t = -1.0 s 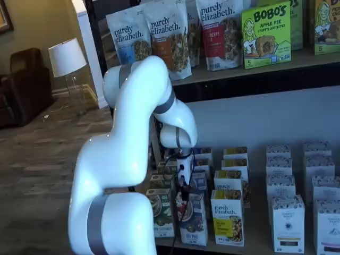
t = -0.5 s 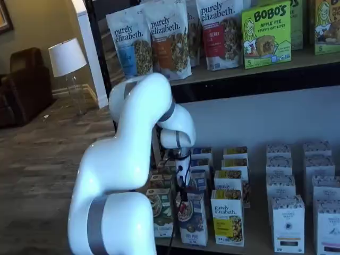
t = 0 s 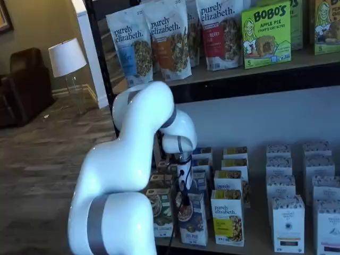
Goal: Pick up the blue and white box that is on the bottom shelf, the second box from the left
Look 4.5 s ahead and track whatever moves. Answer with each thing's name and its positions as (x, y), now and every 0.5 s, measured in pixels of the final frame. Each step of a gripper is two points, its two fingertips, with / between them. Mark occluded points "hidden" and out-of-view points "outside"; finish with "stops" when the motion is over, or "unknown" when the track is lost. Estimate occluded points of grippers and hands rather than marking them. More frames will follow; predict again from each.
blue and white box: (192, 219) (192, 219) (192, 219) (192, 219) (192, 219) (191, 219) (190, 220) (188, 221) (186, 222) (180, 222)
gripper: (187, 203)/(190, 189) (188, 209)/(191, 195) (189, 212)/(192, 198) (189, 212)/(193, 200) (189, 213)/(192, 202) (188, 213)/(191, 203) (189, 212)/(191, 205) (187, 213)/(189, 205) (183, 215)/(186, 207) (176, 215)/(179, 206)

